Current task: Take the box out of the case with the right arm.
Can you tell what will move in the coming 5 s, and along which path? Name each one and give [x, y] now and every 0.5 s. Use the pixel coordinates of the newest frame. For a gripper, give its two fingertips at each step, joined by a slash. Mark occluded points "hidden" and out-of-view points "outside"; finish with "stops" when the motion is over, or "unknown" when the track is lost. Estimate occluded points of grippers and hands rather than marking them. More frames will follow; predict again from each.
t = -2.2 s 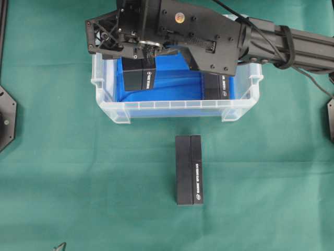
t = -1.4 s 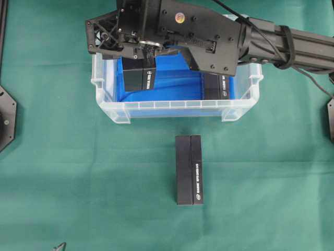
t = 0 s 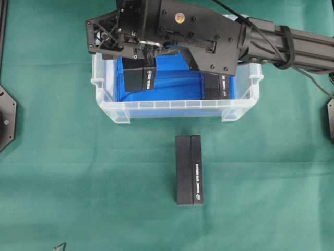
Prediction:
black camera box: [139, 47] [139, 47] [139, 49] [136, 69] [135, 115] [135, 137] [136, 158] [135, 169] [135, 173] stops
robot's right gripper: [117, 37]/[150, 40] [116, 37]/[150, 39] [116, 37]/[150, 40] [115, 54]/[149, 57] [118, 114]/[153, 118] [126, 143]/[162, 147] [126, 142]/[162, 145] [126, 159]/[159, 163] [122, 166]/[150, 168] [119, 166]/[153, 169] [121, 165]/[155, 168]

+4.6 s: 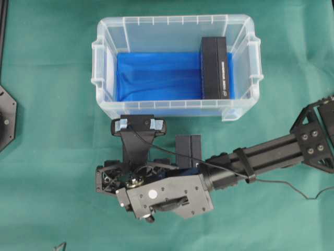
robot's right gripper: [119, 166]/[154, 169] [121, 164]/[156, 167] [120, 154]/[158, 159] [142, 154]/[181, 154] [219, 146]/[258, 147] [281, 138]/[319, 139] [271, 94]/[309, 93] [276, 59]/[313, 58] [276, 59]/[313, 58] [267, 58]/[304, 59] [221, 59]/[257, 59]

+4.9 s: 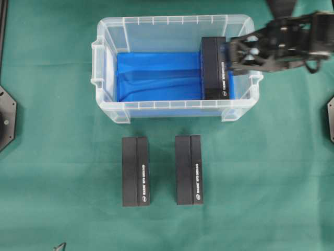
robot's right gripper: [231, 59]/[267, 59] [203, 56]/[239, 57] [201, 58]/[237, 58] [200, 59]/[236, 58] [200, 59]/[237, 58] [200, 59]/[236, 58] [200, 59]/[237, 58] [200, 59]/[237, 58] [200, 59]/[235, 59] [198, 62]/[230, 62] [196, 66]/[228, 66]

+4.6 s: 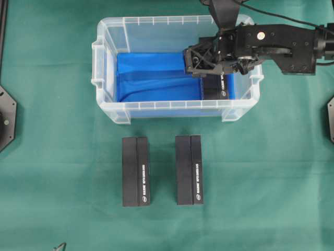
black camera box: [213, 70] [215, 70] [216, 70] [216, 70] [217, 65] [221, 55] [225, 47] [228, 43] stops
robot's right gripper: [196, 64]/[229, 64] [196, 65]/[228, 67] [204, 68]/[228, 69] [202, 68]/[227, 69] [205, 58]/[231, 59] [211, 35]/[240, 36] [213, 26]/[245, 27] stops

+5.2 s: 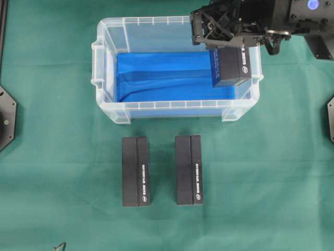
black camera box: [229, 45] [229, 46] [239, 88] [249, 130] [256, 155] [256, 156] [252, 164] [245, 173] stops
robot's right gripper: [215, 27]/[247, 28] [214, 28]/[246, 29] [221, 54]/[254, 55] [235, 118]/[269, 119] [244, 141]/[278, 142] [244, 141]/[278, 142] [240, 153]/[271, 154] [237, 164]/[265, 166] [235, 164]/[262, 167] [230, 164]/[266, 167] [236, 150]/[277, 154]

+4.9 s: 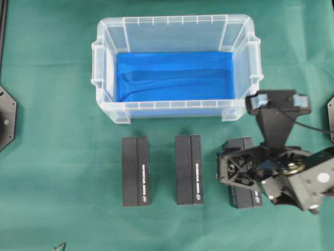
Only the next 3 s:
robot's right gripper: [232, 156]/[271, 160] [242, 143]/[285, 146] [278, 136]/[320, 139] [296, 125]/outside [292, 81]/[333, 82] [290, 50]/[329, 51] [289, 52]/[329, 52]

